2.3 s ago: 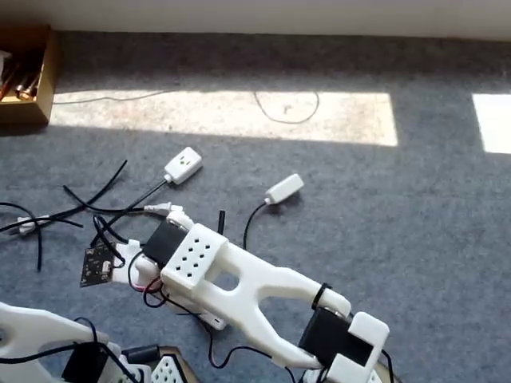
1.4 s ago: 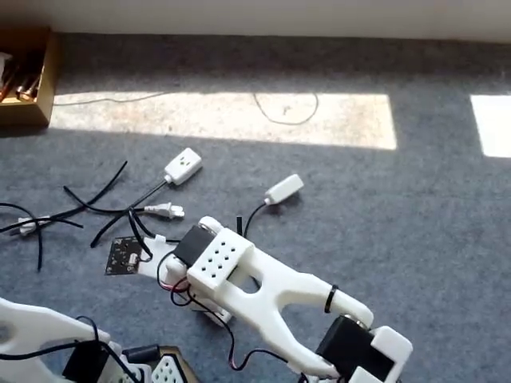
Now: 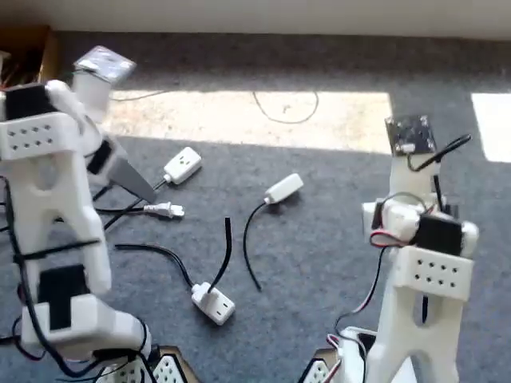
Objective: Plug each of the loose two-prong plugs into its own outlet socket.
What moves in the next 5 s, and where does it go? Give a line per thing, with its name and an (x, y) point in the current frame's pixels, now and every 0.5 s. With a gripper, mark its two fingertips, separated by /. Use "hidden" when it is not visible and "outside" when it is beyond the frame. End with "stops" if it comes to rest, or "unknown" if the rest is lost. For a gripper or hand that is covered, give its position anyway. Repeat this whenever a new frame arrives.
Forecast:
white outlet socket with black cord: (213, 304) (213, 304) (213, 304) (213, 304) hidden hidden (209, 167) (210, 168) (210, 168) (198, 159) (137, 118)
white two-prong plug with black cord: (209, 298) (209, 298) hidden hidden hidden hidden (199, 149) (200, 150) (200, 150) (200, 150) hidden
left gripper: (154, 200)/(100, 182) (164, 312)/(146, 264) (185, 332)/(178, 283) (202, 324)/(199, 285) (183, 297)/(184, 277) (153, 273)/(146, 248) (110, 238)/(77, 196) (108, 221)/(83, 181) (189, 202)/(168, 170) (191, 180)/(179, 159) (132, 144)/(122, 126)
right gripper: (455, 209)/(403, 225) (424, 248)/(385, 260) (418, 257)/(381, 269) (416, 257)/(379, 270) (413, 256)/(377, 270) (413, 257)/(376, 271) (413, 257)/(376, 271) (412, 257)/(375, 271) (407, 255)/(370, 271) stops

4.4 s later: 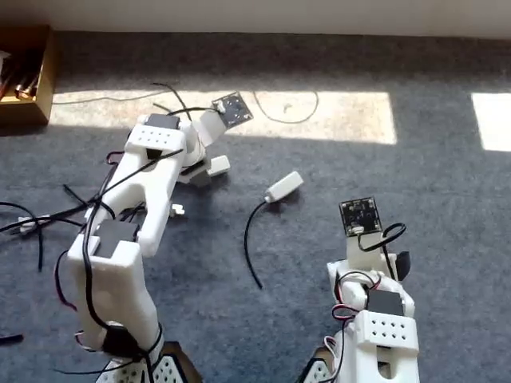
white outlet socket with black cord: (210, 168) (150, 126) hidden hidden hidden hidden hidden hidden hidden hidden hidden
white outlet socket with black cord: (283, 187) (283, 187) (283, 187) (283, 187) (283, 187) (283, 187) (283, 187) (290, 195) (289, 194) (285, 189) (217, 152)
left gripper: (203, 187)/(190, 166) (144, 151)/(133, 133) outside outside (97, 171)/(45, 164) (212, 191)/(176, 169) (267, 188)/(250, 168) (292, 209)/(278, 184) (294, 210)/(282, 186) (289, 204)/(279, 184) (219, 170)/(210, 151)

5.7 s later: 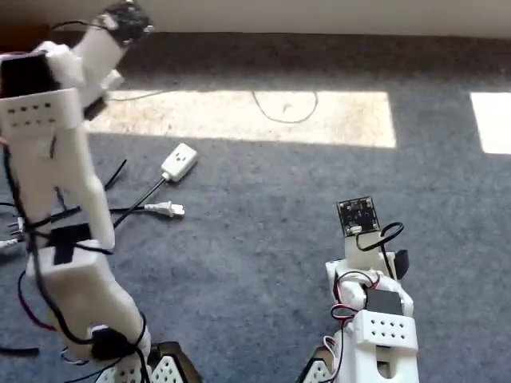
white outlet socket with black cord: (100, 89) (168, 210) (179, 235) (175, 235) (180, 244) (188, 253) (188, 254) (189, 257) (191, 261) (189, 258) (188, 256)
left gripper: (99, 114)/(89, 95) (160, 232)/(154, 210) (170, 255)/(165, 234) (169, 255)/(163, 234) (171, 263)/(164, 240) (167, 248)/(160, 228) (180, 256)/(172, 235) (187, 269)/(180, 248) (180, 265)/(174, 247) (175, 260)/(168, 240) (170, 244)/(163, 227)

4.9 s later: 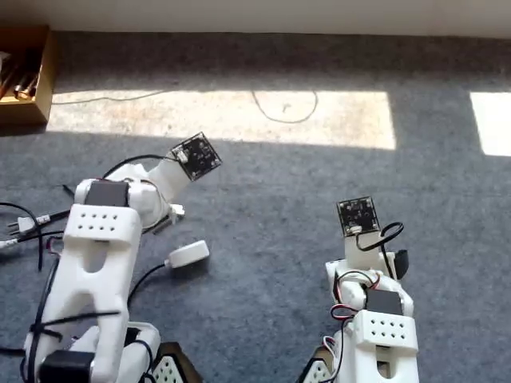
white outlet socket with black cord: (188, 255) (189, 264) (184, 247) (194, 273) (204, 299) (204, 298) (201, 298) (186, 298) (178, 249) (225, 262) (220, 231)
left gripper: (164, 232)/(157, 217) (194, 290)/(189, 267) (177, 263)/(170, 244) (184, 280)/(178, 262) (191, 298)/(187, 280) (195, 308)/(189, 286) (196, 315)/(190, 290) (184, 311)/(180, 290) (173, 262)/(172, 241) (210, 275)/(215, 254) (207, 255)/(209, 225)

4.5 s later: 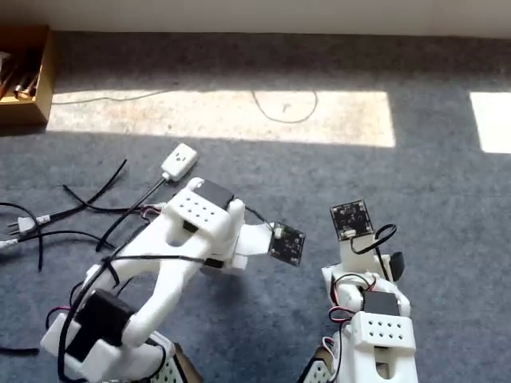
white outlet socket with black cord: (225, 262) (220, 231) (220, 235) (232, 291) (236, 300) (239, 307) (245, 305) (252, 301) (252, 297) stops
left gripper: (210, 275)/(215, 254) (207, 255)/(209, 225) (215, 230)/(211, 215) (208, 286)/(207, 270) (185, 274)/(181, 256) (195, 297)/(191, 278) (212, 304)/(208, 286) (216, 275)/(211, 258) (217, 256)/(212, 239) (218, 319)/(214, 296) (232, 335)/(226, 300)

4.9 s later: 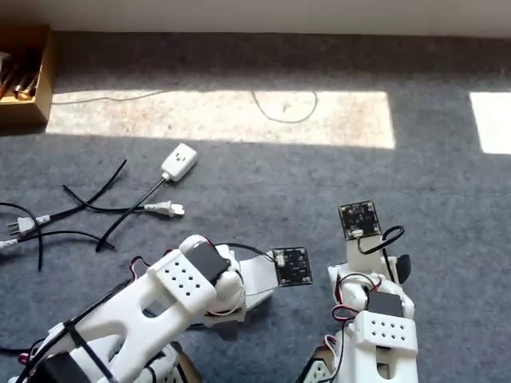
white outlet socket with black cord: (252, 297) (252, 294) (241, 259) (231, 231) (220, 203) (220, 203) (220, 203) (218, 200) (225, 205) (248, 241) (217, 285)
left gripper: (230, 339)/(224, 302) (243, 321)/(235, 292) (235, 275)/(226, 251) (220, 231)/(212, 211) (205, 188)/(197, 171) (215, 201)/(208, 179) (225, 214)/(218, 188) (219, 211)/(214, 189) (220, 220)/(222, 197) (241, 255)/(248, 233) (204, 299)/(209, 277)

